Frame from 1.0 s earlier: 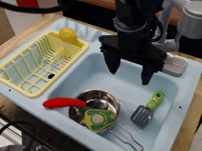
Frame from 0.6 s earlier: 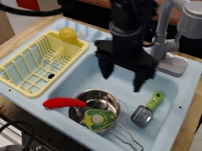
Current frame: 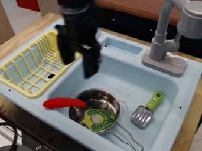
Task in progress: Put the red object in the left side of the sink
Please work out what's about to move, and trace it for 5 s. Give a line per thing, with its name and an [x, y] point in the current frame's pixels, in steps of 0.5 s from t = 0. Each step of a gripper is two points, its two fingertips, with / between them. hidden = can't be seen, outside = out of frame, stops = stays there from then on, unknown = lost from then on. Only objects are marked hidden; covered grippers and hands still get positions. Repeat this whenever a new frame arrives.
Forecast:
red-handled spoon: [74, 103] [74, 103] [74, 103] [74, 103] [74, 103] [75, 103] [78, 100] [76, 83] [69, 72] [51, 59] [31, 61]
steel pan with wire handle: [98, 114] [98, 114] [98, 114] [98, 114] [98, 114] [98, 114] [98, 113] [101, 109] stops
green toy pepper slice: [98, 120] [98, 120] [98, 120] [98, 120] [98, 120] [99, 120] [99, 118] [100, 113] stops
black robot gripper: [67, 64]/[89, 77] [56, 68]/[75, 82] [55, 79]/[72, 96] [58, 93]/[75, 113] [58, 98]/[75, 117] [61, 101]/[73, 115] [65, 100]/[73, 107] [63, 82]/[71, 89] [56, 72]/[63, 79] [38, 64]/[45, 69] [20, 66]/[27, 71]

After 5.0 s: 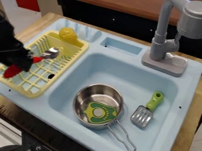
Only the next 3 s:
red-handled spoon: [31, 61] [22, 64] [28, 68] [30, 72] stops
black robot gripper: [20, 66]/[27, 71] [14, 68]/[22, 73] [16, 70]/[28, 73] [10, 74]/[30, 76] [12, 72]/[37, 76] [30, 68]/[55, 76] [50, 78]/[76, 88]

